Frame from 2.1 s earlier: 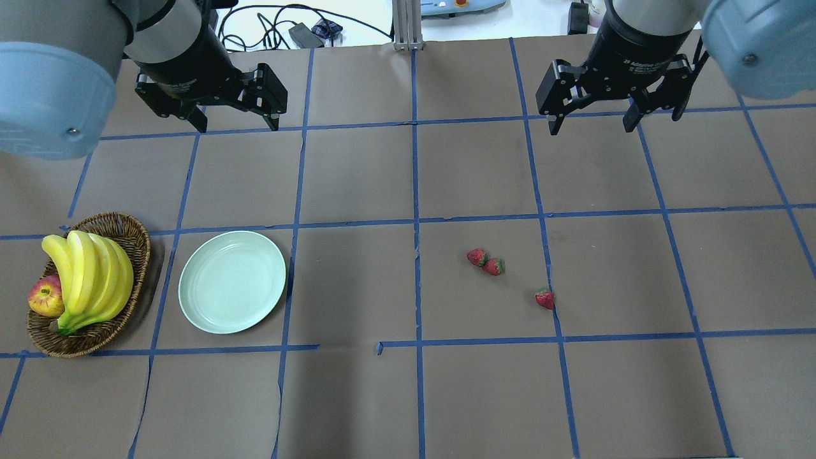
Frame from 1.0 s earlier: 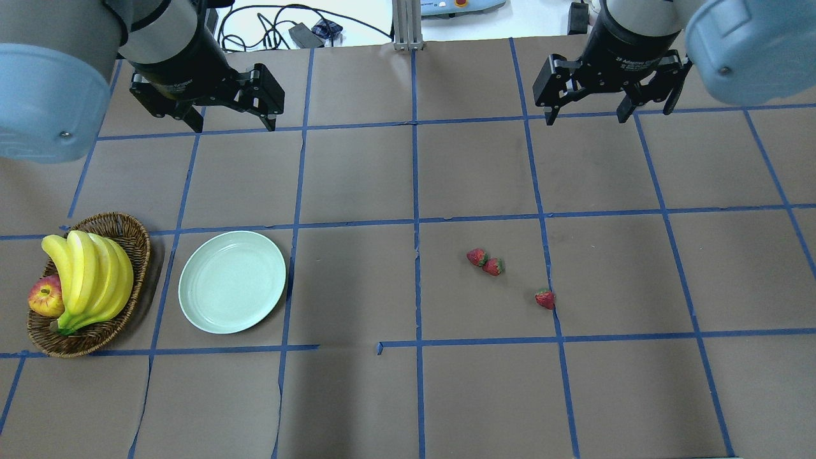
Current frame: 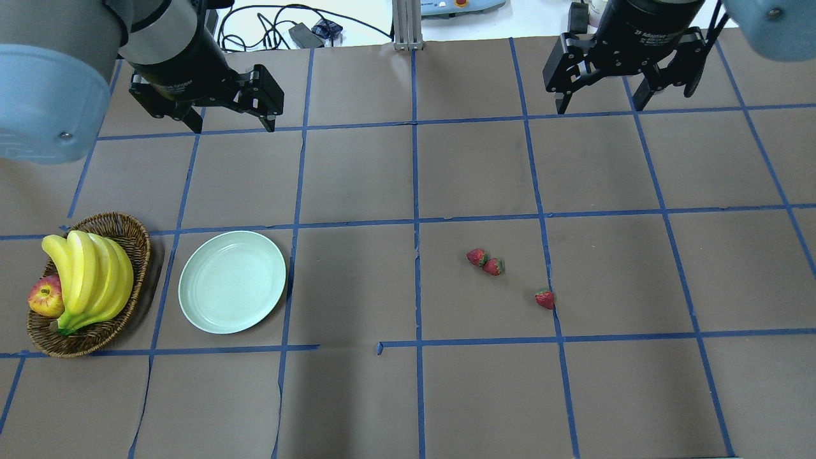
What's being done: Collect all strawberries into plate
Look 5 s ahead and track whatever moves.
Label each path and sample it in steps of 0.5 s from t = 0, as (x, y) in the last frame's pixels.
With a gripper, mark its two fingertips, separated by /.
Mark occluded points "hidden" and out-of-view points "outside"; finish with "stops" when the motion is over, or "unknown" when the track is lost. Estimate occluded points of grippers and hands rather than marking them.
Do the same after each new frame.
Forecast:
red strawberry: (544, 298) (544, 298) (544, 298) (544, 298) (545, 298) (546, 297) (546, 295) (536, 276) (471, 243) (406, 254) (396, 262)
robot's left gripper: (202, 128)/(269, 126) (202, 136)/(269, 134) (205, 148)/(271, 146) (206, 150)/(272, 148) (207, 157)/(273, 154) stops
robot's right gripper: (562, 109)/(633, 106) (556, 120)/(625, 116) (537, 185)/(596, 180) (536, 236)/(590, 231) (531, 280)/(581, 272) (528, 303)/(574, 292) (534, 303)/(564, 295) (532, 277)/(548, 274) (462, 232)/(479, 233) (396, 255)/(411, 257) (384, 259)/(411, 262)

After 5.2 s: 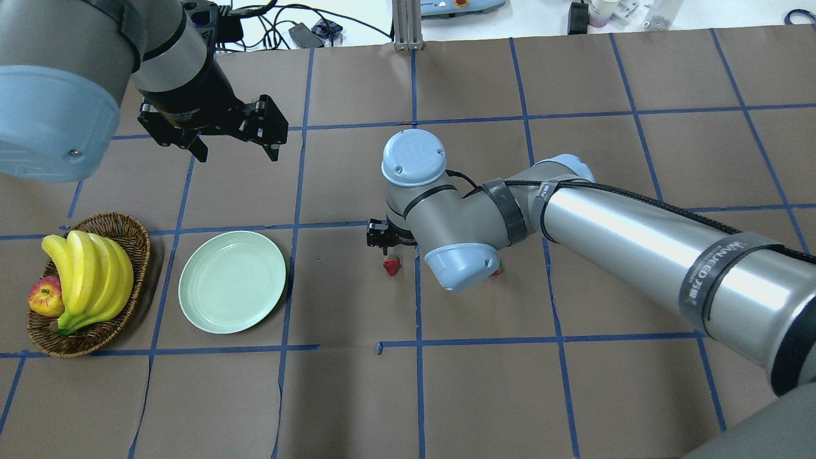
red strawberry: hidden (477, 256) (477, 256) (478, 256) (478, 257) (473, 250) (452, 226) (374, 229) (365, 243) (363, 257) (363, 258)
robot's right gripper: (390, 251)/(428, 255) (453, 231)/(500, 233) (470, 245)/(513, 242) (460, 266)/(503, 255) (459, 264)/(495, 254) (468, 261)/(484, 256) (444, 226)/(461, 226) (365, 224)/(381, 228) (352, 248)/(368, 252) (342, 248)/(388, 255) (427, 232)/(474, 237)

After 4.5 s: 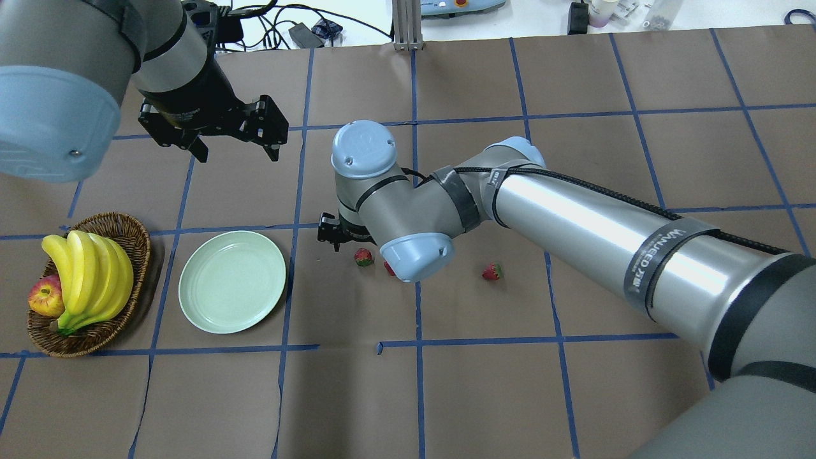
red strawberry: (493, 272) (493, 272) (493, 272) (493, 272) (471, 231) (393, 246) (357, 275) (344, 293) stops
robot's right gripper: (343, 247)/(389, 254) (430, 232)/(477, 237) (477, 260)/(523, 261) (484, 272)/(514, 273) (470, 234)/(486, 237) (388, 237)/(404, 242) (340, 286)/(357, 290) (335, 285)/(363, 291) (411, 228)/(461, 237) (513, 156)/(573, 161) (587, 126)/(655, 112)

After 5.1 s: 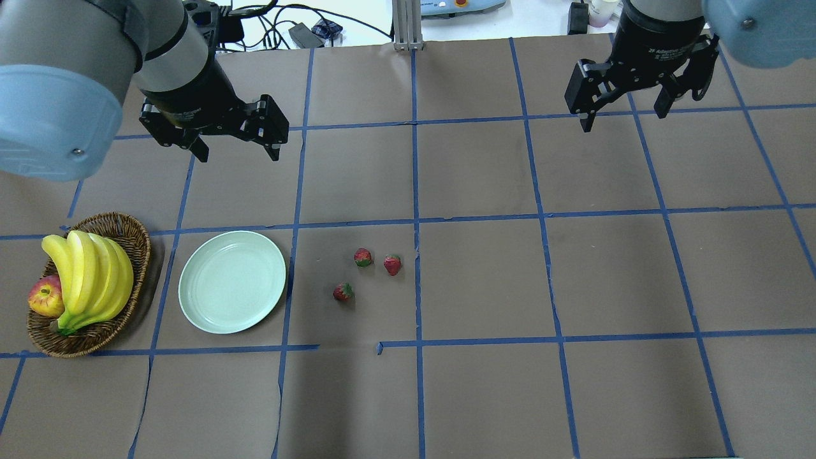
red strawberry: (343, 293) (343, 293) (343, 293) (343, 293) (343, 293) (343, 293) (343, 293) (342, 292) (337, 287) (299, 273) (260, 275)
robot's left gripper: (209, 157)/(274, 155) (208, 155)/(274, 153) (208, 156)/(274, 154) (208, 157)/(274, 155) (239, 177)/(300, 176) (305, 247)/(356, 247) (323, 279)/(368, 279) (329, 290)/(368, 292) (334, 288)/(351, 290) (288, 265)/(306, 267) (250, 274)/(275, 277)
robot's right gripper: (586, 124)/(654, 112) (545, 81)/(611, 90) (552, 108)/(615, 93) (555, 105)/(622, 100) (553, 112)/(620, 109) stops

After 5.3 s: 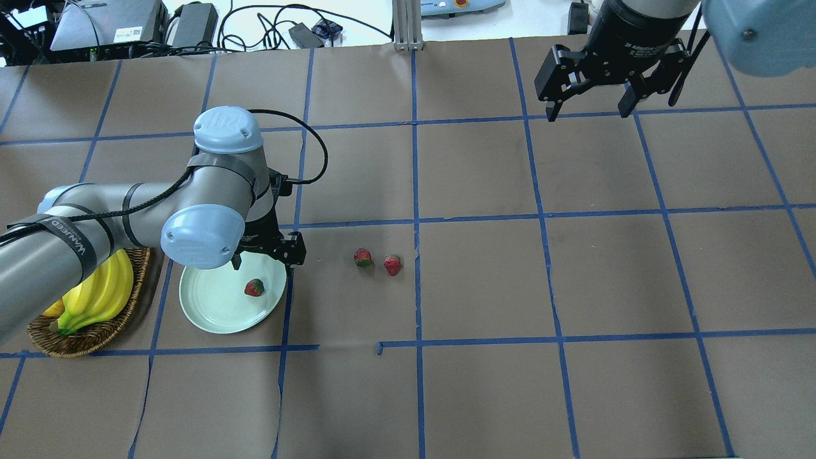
red strawberry: (363, 258) (363, 258) (363, 258) (346, 258) (297, 259) (261, 261) hidden (238, 246) (238, 246) (238, 246) hidden
robot's left gripper: (242, 268)/(287, 273) (301, 250)/(347, 244) (336, 251)/(377, 245) (345, 262)/(362, 260) (280, 261)/(297, 262) (250, 269)/(269, 271) (256, 262)/(301, 265) (336, 249)/(382, 244) (368, 255)/(408, 251) (382, 253)/(393, 252) (319, 249)/(320, 249)

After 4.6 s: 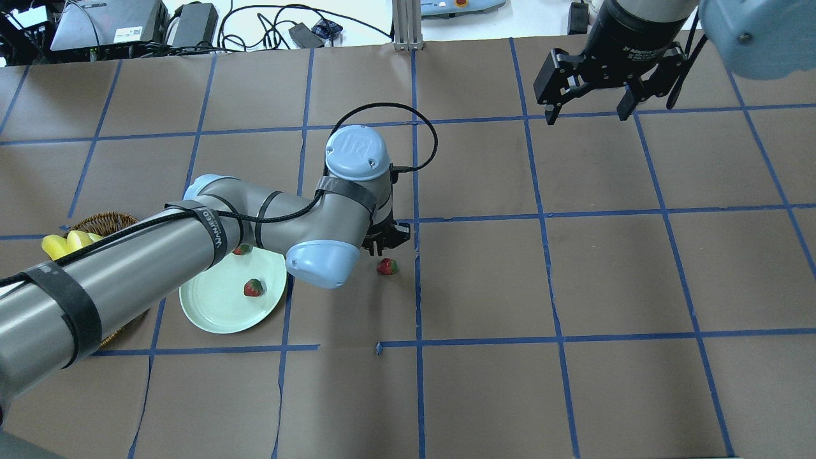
red strawberry: (388, 266) (388, 266) (388, 266) (388, 266) (388, 266) (387, 264) (352, 256) (290, 258) (252, 270) stops
robot's left gripper: (372, 251)/(381, 251) (298, 251)/(298, 251) (299, 254)/(301, 254) (350, 249)/(380, 244) (367, 266)/(410, 261) (380, 272)/(401, 270) (357, 258)/(376, 257) (269, 265)/(290, 266) (226, 273)/(257, 277) (219, 222)/(271, 225) (198, 157)/(260, 160)

